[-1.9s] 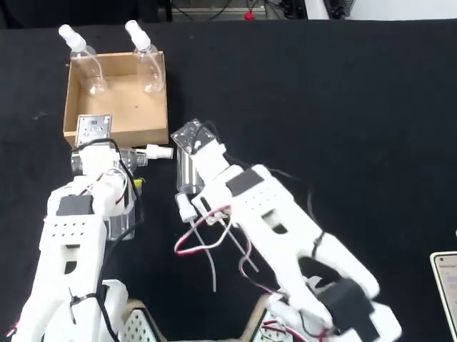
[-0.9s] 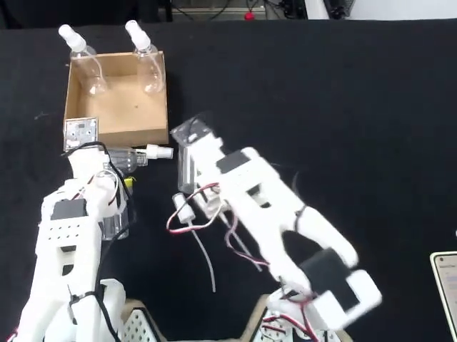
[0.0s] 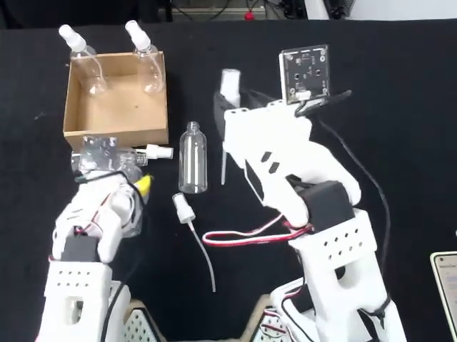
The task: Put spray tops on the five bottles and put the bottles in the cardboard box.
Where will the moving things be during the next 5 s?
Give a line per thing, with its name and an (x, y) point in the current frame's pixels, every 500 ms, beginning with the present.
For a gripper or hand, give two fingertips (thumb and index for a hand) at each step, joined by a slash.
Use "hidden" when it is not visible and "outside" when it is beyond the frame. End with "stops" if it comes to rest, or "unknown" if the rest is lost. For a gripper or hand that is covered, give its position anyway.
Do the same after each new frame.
clear plastic bottle: (129, 196) (169, 182) (190, 186) (190, 186) (190, 186) (190, 186) (189, 186) (188, 185) (189, 187) (191, 190) (180, 184)
white spray top with tube: (228, 115) (236, 98) (226, 104) (219, 107) (215, 117) (203, 143) (196, 165) (192, 167) (193, 170) (197, 174) (184, 167)
left gripper: (119, 172)/(152, 176) (163, 165)/(194, 181) (182, 172)/(214, 190) (182, 172)/(214, 190) (182, 172)/(214, 190) (182, 172)/(213, 190) (182, 172)/(212, 190) (180, 172)/(211, 189) (182, 173)/(212, 192) (184, 175)/(214, 195) (171, 169)/(203, 185)
right gripper: (216, 93)/(239, 89) (224, 76)/(251, 73) (219, 81)/(247, 81) (213, 84)/(239, 83) (210, 93)/(234, 93) (197, 123)/(219, 121) (188, 151)/(211, 144) (182, 156)/(205, 146) (183, 161)/(205, 150) (187, 166)/(209, 155) (195, 165)/(216, 157)

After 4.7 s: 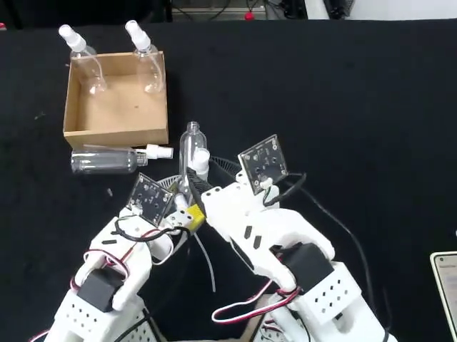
clear plastic bottle: (191, 190) (173, 179) (154, 168) (132, 148) (106, 113) (86, 86) (94, 90) (103, 84) (111, 83) (114, 81) (115, 79)
white spray top with tube: (197, 175) (176, 162) (155, 149) (130, 126) (101, 90) (80, 62) (89, 68) (99, 63) (108, 63) (110, 62) (111, 60)
left gripper: (184, 176)/(214, 195) (162, 165)/(196, 179) (139, 154)/(177, 162) (115, 133)/(155, 137) (87, 97)/(127, 97) (66, 70)/(106, 66) (77, 75)/(114, 72) (87, 70)/(121, 68) (94, 65)/(129, 62) (97, 63)/(131, 60) (98, 61)/(132, 58)
right gripper: (187, 167)/(210, 157) (200, 164)/(220, 157) (213, 160)/(230, 158) (221, 160)/(235, 159) (220, 165)/(231, 163) (220, 169)/(228, 165) stops
human hand: outside outside outside outside outside outside outside outside (64, 338)/(47, 324) (67, 333)/(50, 320) (69, 327)/(53, 314)

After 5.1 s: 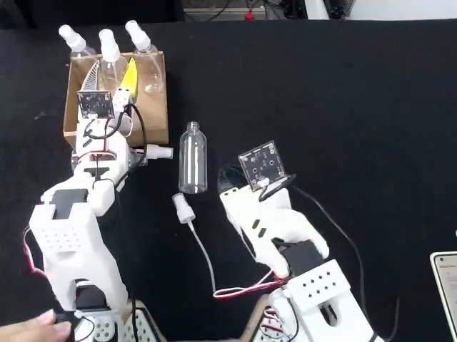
clear plastic bottle: (115, 79) (116, 84) (116, 87) (114, 87) (113, 86) (114, 87) (115, 89) (119, 93) stops
white spray top with tube: (111, 60) (113, 65) (112, 68) (109, 68) (106, 67) (108, 68) (110, 70) (115, 77) stops
left gripper: (99, 61)/(132, 58) (100, 65)/(133, 64) (100, 69)/(132, 66) (98, 69)/(129, 65) (96, 69)/(127, 64) (96, 70)/(129, 65) (97, 71)/(132, 66) (99, 71)/(137, 67) (99, 72)/(134, 68) (98, 74)/(134, 70) (96, 78)/(133, 73)
human hand: (70, 326)/(54, 313) (69, 320)/(54, 308) (68, 316)/(54, 305) (68, 317)/(55, 306) (67, 317)/(56, 307) (72, 319)/(60, 310) (75, 321)/(64, 312) (74, 322)/(63, 313) (71, 327)/(60, 317) (66, 335)/(55, 326) (57, 341)/(48, 334)

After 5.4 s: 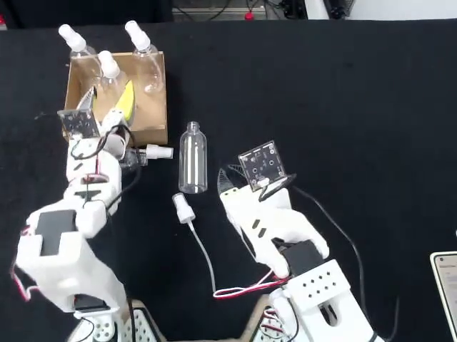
clear plastic bottle: (107, 160) (107, 160) (107, 160) (107, 160) (107, 160) (107, 160) (106, 176) (105, 193) (105, 198) (104, 203) (101, 207)
left gripper: (94, 86)/(131, 81) (82, 118)/(119, 114) (70, 150)/(107, 147) (66, 169)/(98, 164) (71, 170)/(93, 156) (77, 171)/(89, 148) (76, 187)/(84, 166) (77, 203)/(84, 189) (89, 199)/(102, 207) (102, 195)/(119, 225) (109, 193)/(127, 225)

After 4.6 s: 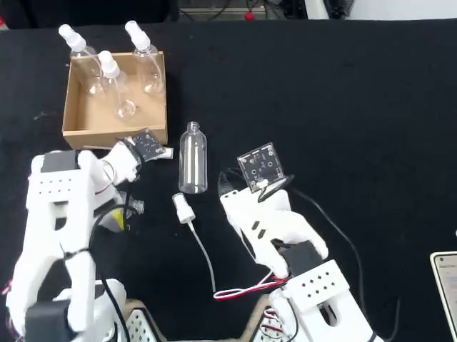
clear plastic bottle: (104, 204) (101, 208) (97, 212) (97, 212) (97, 212) (97, 211) (101, 213) (104, 206) (106, 197) (103, 199) (92, 204)
left gripper: (104, 194)/(123, 229) (110, 193)/(128, 224) (116, 192)/(134, 219) (105, 192)/(121, 216) (104, 195)/(117, 222) (106, 195)/(120, 222) (108, 195)/(125, 219) (104, 188)/(128, 207) (96, 180)/(126, 188) (89, 180)/(122, 181) (78, 185)/(113, 183)
right gripper: (221, 172)/(228, 169) (221, 172)/(228, 169) (221, 172)/(228, 169) (221, 172)/(228, 169) (221, 172)/(228, 169) (221, 172)/(228, 169) (221, 172)/(228, 169) (221, 172)/(228, 169) (212, 177)/(220, 174) (200, 179)/(207, 175) (166, 174)/(176, 167)

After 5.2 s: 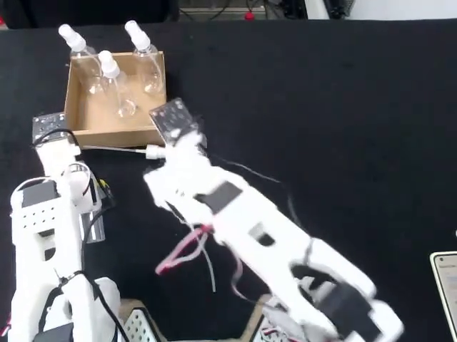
white spray top with tube: (138, 151) (138, 151) (138, 151) (138, 151) (138, 151) (139, 162) (139, 161) (139, 165) (152, 174) (223, 151) (278, 197)
clear plastic bottle: (193, 159) (196, 159) (199, 160) (201, 161) stops
right gripper: (146, 171)/(159, 162) (147, 167)/(161, 155) (148, 163)/(164, 148) (150, 164)/(164, 148) (152, 164)/(164, 148) (154, 175)/(163, 161) (153, 173)/(161, 160) (154, 178)/(161, 166) (168, 190)/(175, 177) (236, 169)/(244, 156) (293, 212)/(300, 199)

